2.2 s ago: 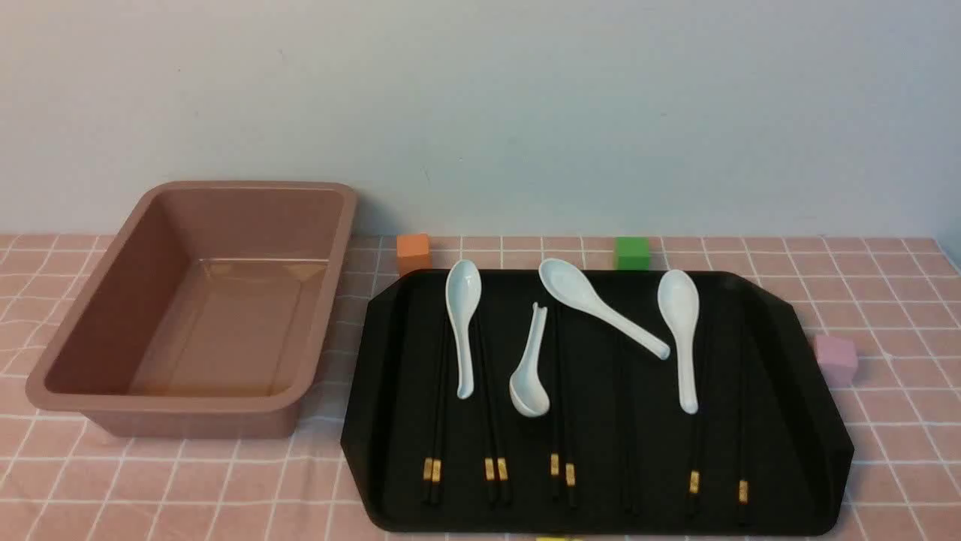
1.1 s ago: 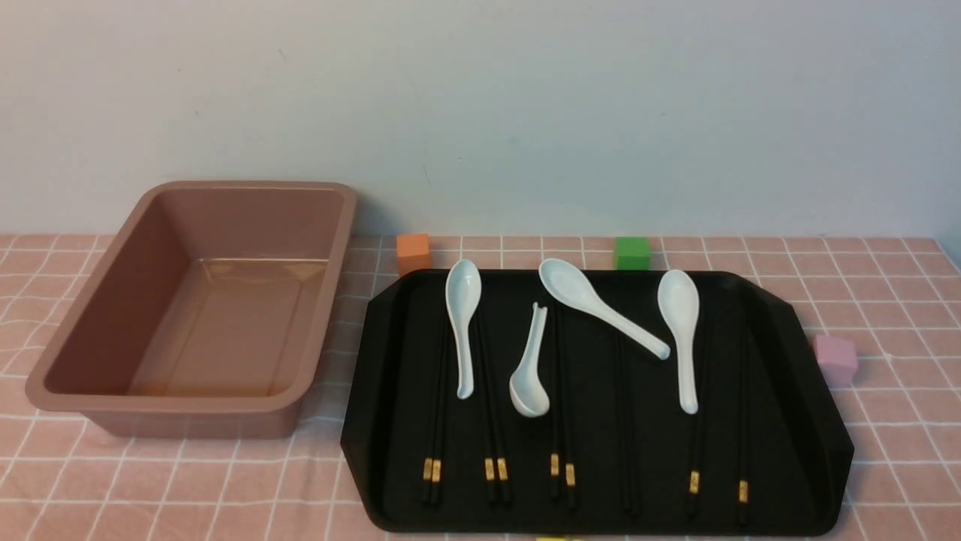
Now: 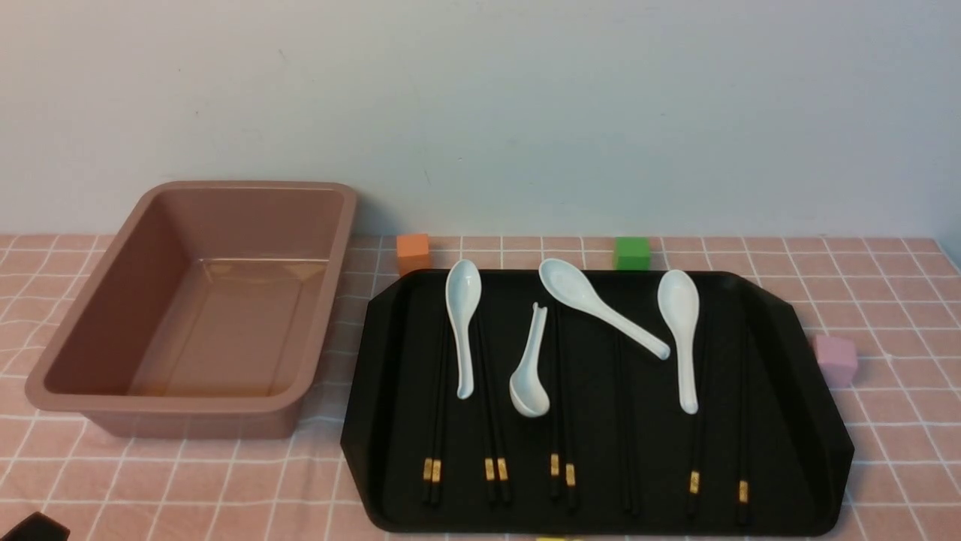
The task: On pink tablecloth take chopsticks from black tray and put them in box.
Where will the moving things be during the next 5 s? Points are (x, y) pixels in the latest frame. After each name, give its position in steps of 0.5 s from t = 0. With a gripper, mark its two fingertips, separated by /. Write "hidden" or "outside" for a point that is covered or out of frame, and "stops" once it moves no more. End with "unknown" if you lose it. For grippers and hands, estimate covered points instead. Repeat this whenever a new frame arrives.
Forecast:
pair of black chopsticks with gold bands: (438, 403) (438, 403) (438, 403) (438, 403) (438, 403) (438, 403) (440, 403) (432, 406) (397, 341) (259, 280) (191, 285)
white soup spoon: (463, 322) (463, 322) (463, 322) (463, 322) (463, 322) (463, 322) hidden hidden (522, 326) stops
robot's left gripper: outside/(47, 532) (33, 497)/(39, 481) (221, 474)/(221, 474) (451, 455)/(451, 455) (426, 440)/(439, 443) (422, 446)/(467, 454) (424, 448)/(469, 451) (430, 455)/(445, 455) (386, 397)/(402, 398) (209, 272)/(228, 272) (182, 323)/(206, 322)

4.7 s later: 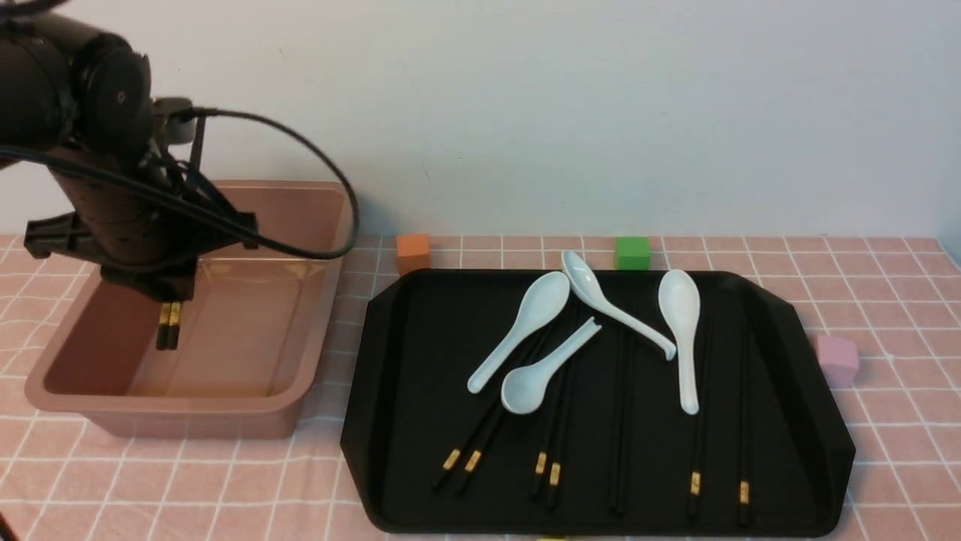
pair of black chopsticks with gold bands: (179, 269) (200, 295) (221, 322) (230, 332) stops
robot's left gripper: (172, 290)/(189, 288) (170, 319)/(216, 316) (195, 184)/(195, 184) (37, 440)/(37, 440) (61, 495)/(61, 495) (64, 502)/(64, 502) outside stops

